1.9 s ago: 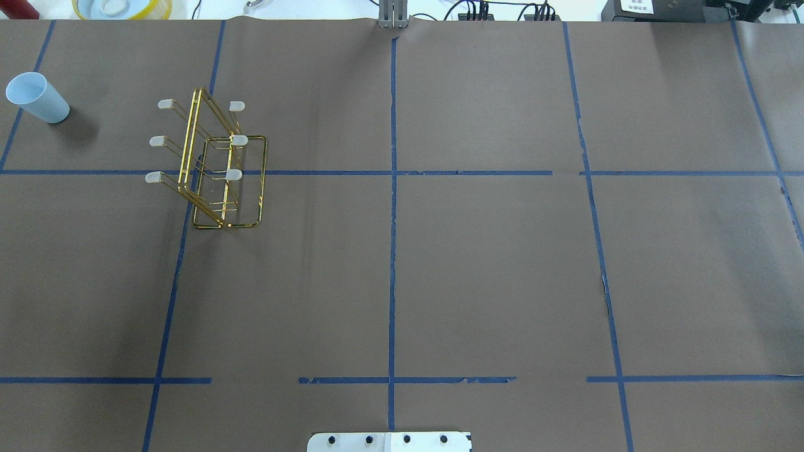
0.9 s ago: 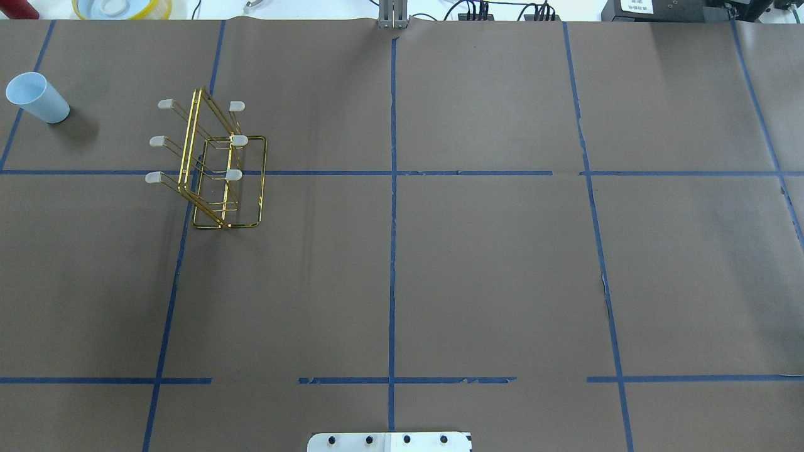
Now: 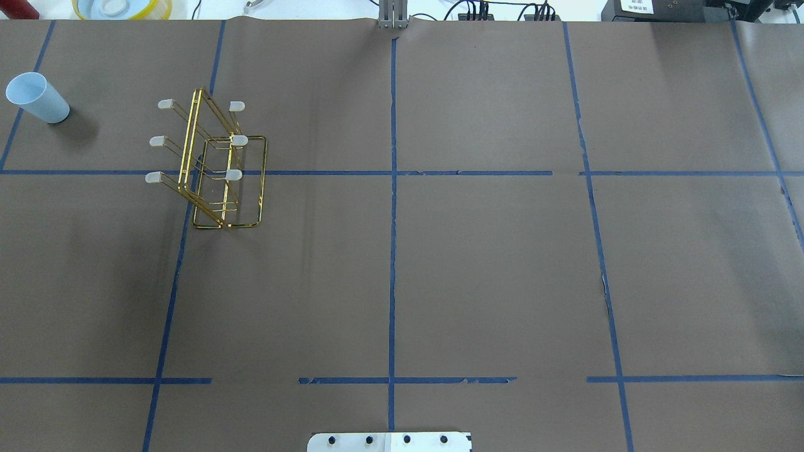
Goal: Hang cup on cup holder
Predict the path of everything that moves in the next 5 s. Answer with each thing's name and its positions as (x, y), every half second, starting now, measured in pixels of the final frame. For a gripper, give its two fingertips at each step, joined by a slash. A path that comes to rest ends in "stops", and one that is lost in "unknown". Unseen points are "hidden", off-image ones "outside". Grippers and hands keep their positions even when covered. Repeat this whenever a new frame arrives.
robot's left gripper: outside outside outside/(16, 94) (10, 115)/(53, 106) (19, 117)/(62, 109) (25, 124)/(68, 116) (18, 131)/(62, 123) (20, 119)/(63, 110) (16, 111)/(60, 103) (14, 109)/(58, 100) (17, 105)/(54, 97)

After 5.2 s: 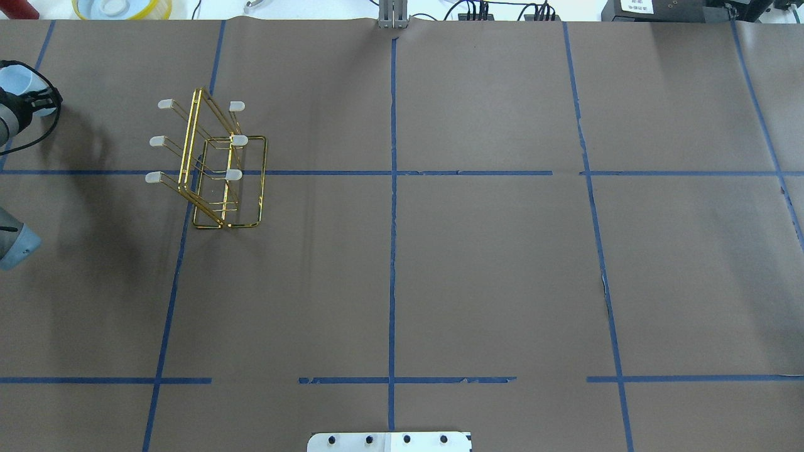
light blue cup: (25, 89) (14, 59) hidden hidden hidden hidden hidden hidden hidden hidden hidden
robot's left gripper: (16, 97)/(49, 92) (2, 60)/(36, 56) outside outside outside outside outside outside outside outside outside

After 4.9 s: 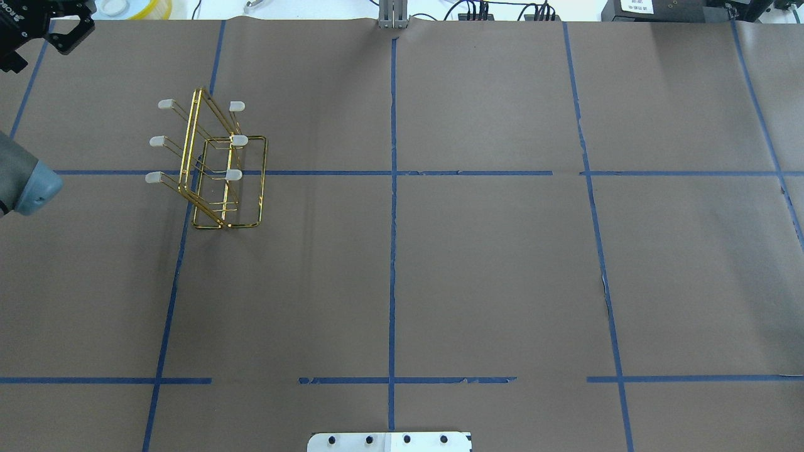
light blue cup: hidden hidden (124, 35) (132, 48) (140, 58) (147, 59) (155, 60) (162, 65) (165, 71) stops
robot's left gripper: outside (130, 24)/outside (144, 40)/(110, 6) (158, 60)/(126, 33) (166, 69)/(135, 44) (173, 68)/(142, 44) (180, 68)/(149, 44) (186, 73)/(156, 50) (189, 79)/(159, 57) stops

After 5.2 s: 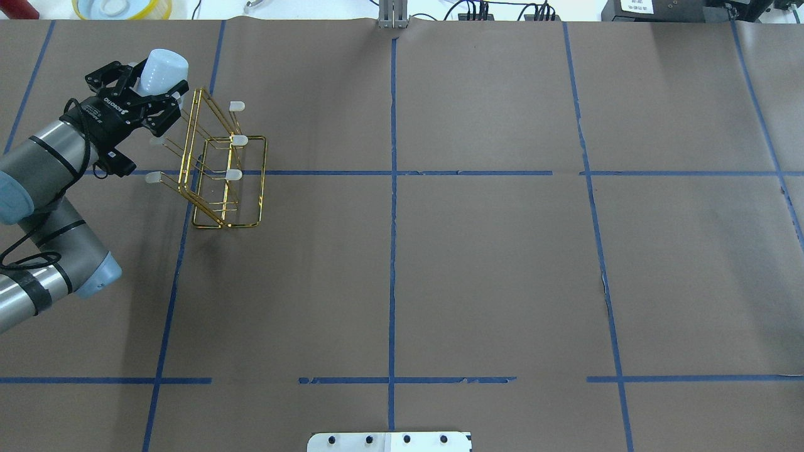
light blue cup: (161, 75) (159, 80) (163, 94) (168, 112) (171, 115) stops
robot's left gripper: (185, 83)/(156, 62) (182, 87)/(153, 66) (182, 88)/(152, 67) (184, 95)/(144, 66) (185, 93)/(145, 63) (176, 76)/(134, 45) (139, 39)/(94, 2) (96, 12)/outside (76, 5)/outside outside outside

